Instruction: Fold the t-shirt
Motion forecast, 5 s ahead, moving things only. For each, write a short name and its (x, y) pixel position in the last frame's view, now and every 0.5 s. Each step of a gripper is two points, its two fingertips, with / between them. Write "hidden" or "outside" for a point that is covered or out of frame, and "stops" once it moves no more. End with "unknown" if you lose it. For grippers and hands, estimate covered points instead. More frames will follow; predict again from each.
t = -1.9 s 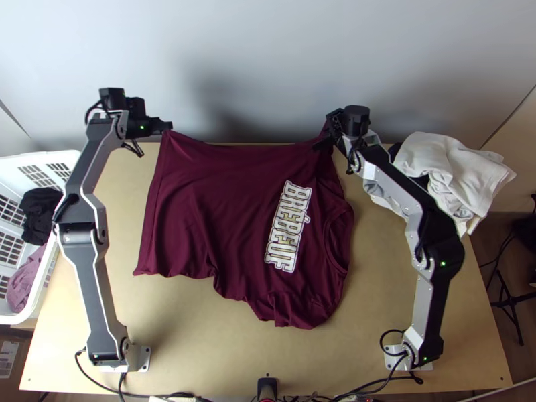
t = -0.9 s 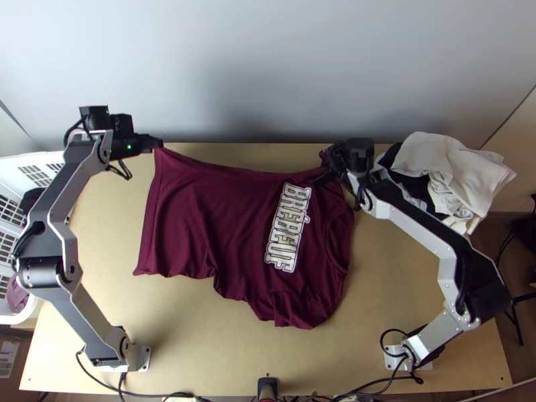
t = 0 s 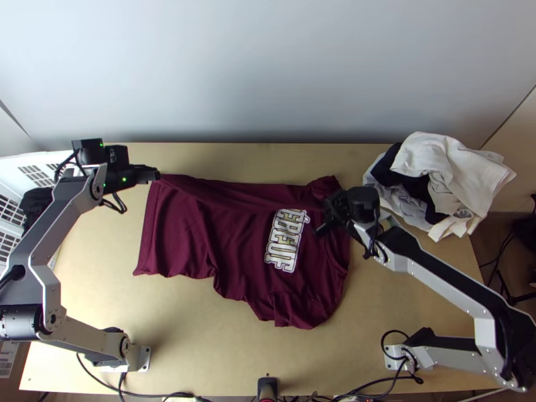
robot's left gripper: (154, 170)/(154, 170) (153, 181)/(153, 181) (151, 194)/(151, 194) (147, 205)/(147, 205) (147, 214)/(147, 214) (142, 214)/(142, 214) (139, 221)/(139, 221) (130, 226)/(142, 226) (124, 248)/(145, 248) (127, 269)/(147, 270) (132, 274)/(149, 274)
robot's right gripper: (323, 200)/(323, 199) (319, 223)/(319, 222) (313, 236)/(314, 236) (314, 245)/(314, 245) (313, 251)/(313, 251) (313, 252)/(314, 252) (314, 253)/(314, 253) (309, 260)/(318, 247) (307, 263)/(326, 237) (315, 266)/(335, 239) (316, 271)/(335, 243)

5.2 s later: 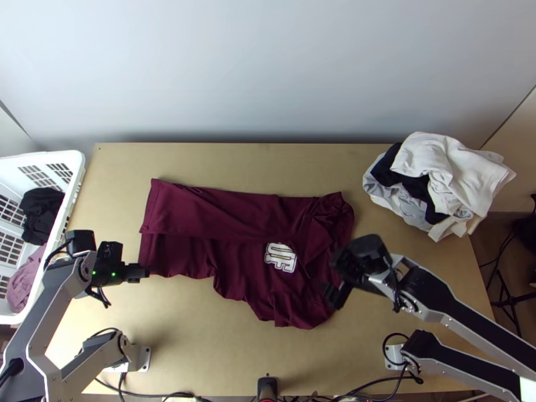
maroon t-shirt: (253, 245) (254, 245) (254, 244) (254, 242) (253, 239) (252, 235) (249, 227) (248, 221) (252, 216) stops
robot's left gripper: (137, 272)/(145, 272) (143, 262)/(143, 262) (141, 257)/(141, 257) (137, 252)/(137, 252) (132, 241)/(132, 241) (123, 229)/(123, 229) (120, 216)/(120, 216) (127, 192)/(127, 192) (140, 177)/(140, 177) (151, 176)/(152, 176) (132, 187)/(155, 187)
robot's right gripper: (315, 285)/(331, 255) (312, 324)/(319, 290) (309, 331)/(311, 319) (310, 311)/(310, 311) (313, 280)/(313, 280) (317, 248)/(317, 248) (329, 219)/(329, 219) (340, 202)/(340, 202) (344, 191)/(344, 191) (341, 193)/(349, 187) (334, 184)/(357, 169)

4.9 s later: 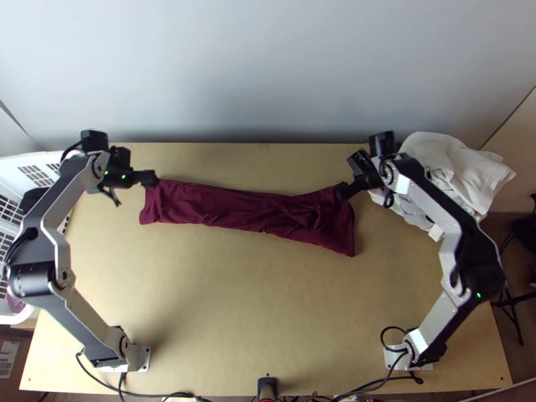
pile of white, grey and black clothes: (437, 184) (422, 201) (407, 218) (405, 220) (412, 213) (425, 205) stops
robot's left gripper: (136, 182)/(158, 182) (134, 203)/(157, 202) (141, 205)/(163, 204) (143, 207)/(165, 206) (143, 207)/(166, 206) (142, 209)/(165, 208) (141, 211)/(164, 210) (142, 214)/(165, 213) (142, 216)/(165, 215) stops
robot's right gripper: (335, 189)/(357, 175) (318, 183)/(341, 164) (301, 210)/(321, 188) (321, 196)/(343, 178) (377, 176)/(404, 164) (417, 156)/(445, 149) (415, 133)/(442, 130) (413, 120)/(435, 125) (416, 105)/(441, 107) (393, 130)/(416, 128) (338, 175)/(360, 165)

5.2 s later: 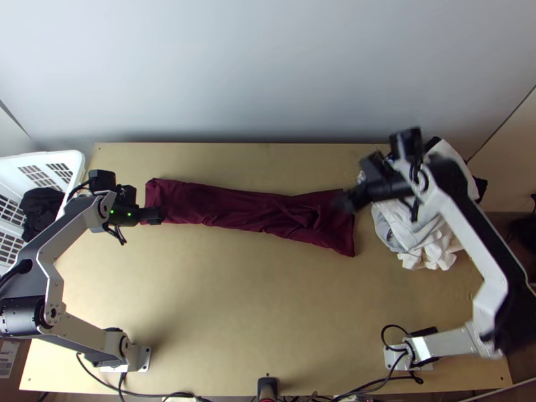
maroon t-shirt: (254, 214) (254, 214) (254, 214) (254, 214) (254, 214) (246, 215) (239, 216) (231, 216) (227, 213) (240, 211) (255, 213)
robot's left gripper: (141, 220)/(164, 218) (143, 222)/(166, 220) (139, 219)/(162, 217) (142, 206)/(165, 205) (149, 208)/(169, 206) (164, 212)/(165, 212) (147, 214)/(148, 214) (124, 205)/(125, 205) (125, 186)/(126, 186) (154, 173)/(155, 173) (212, 173)/(213, 173)
robot's right gripper: (329, 207)/(350, 193) (331, 244)/(353, 229) (315, 239)/(336, 222) (294, 225)/(315, 207) (279, 215)/(299, 198) (273, 213)/(292, 196) (261, 222)/(280, 202) (243, 232)/(261, 212) (246, 235)/(263, 218) (252, 223)/(270, 205) (292, 190)/(315, 171)

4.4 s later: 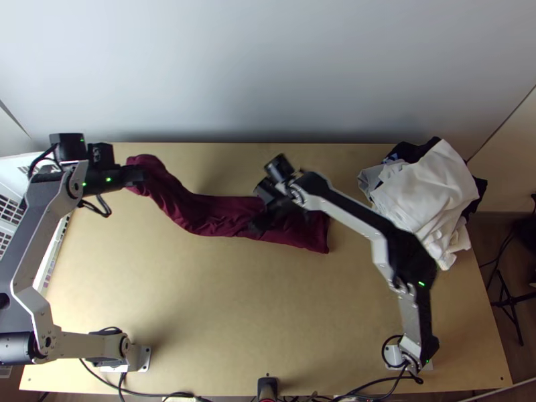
maroon t-shirt: (237, 211) (252, 212) (266, 214) (276, 216) (278, 219) (278, 219) (278, 219) (277, 219) (282, 206) (288, 190) (388, 147)
robot's left gripper: (146, 174)/(147, 174) (199, 172)/(200, 172) (259, 187)/(260, 187) (295, 204)/(296, 204) (294, 204)/(313, 215) (227, 174)/(249, 180) (197, 187)/(220, 191) (183, 194)/(206, 197) (179, 197)/(202, 200) (168, 199)/(191, 200) (155, 205)/(179, 204)
robot's right gripper: (249, 228)/(267, 210) (283, 194)/(305, 176) (322, 171)/(349, 153) (336, 169)/(364, 154) (333, 180)/(360, 164) (294, 220)/(314, 197) (276, 243)/(286, 215) (272, 244)/(280, 216) (274, 222)/(276, 219) (284, 171)/(287, 168) (378, 93)/(382, 90)

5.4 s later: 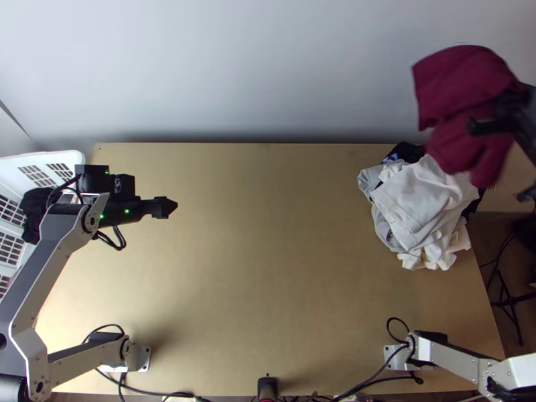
maroon t-shirt: (467, 112) (486, 163) (458, 175) (431, 186) (419, 198) (420, 199) stops
robot's left gripper: (153, 207)/(177, 206) (153, 209)/(177, 208) (147, 209)/(172, 208) (144, 210)/(168, 208) (147, 209)/(171, 207) (147, 209)/(171, 207) (147, 209)/(171, 207) (146, 211)/(170, 209) (147, 210)/(171, 209) (153, 209)/(177, 210) (147, 218)/(175, 223)
robot's right gripper: (492, 80)/(499, 79) (507, 130)/(512, 130) (460, 146)/(464, 146) (424, 164)/(428, 163) (401, 196)/(411, 195) (406, 164)/(437, 162) (420, 142)/(452, 143) (399, 192)/(426, 191) (416, 182)/(447, 184) (420, 149)/(454, 151) (388, 201)/(422, 196)

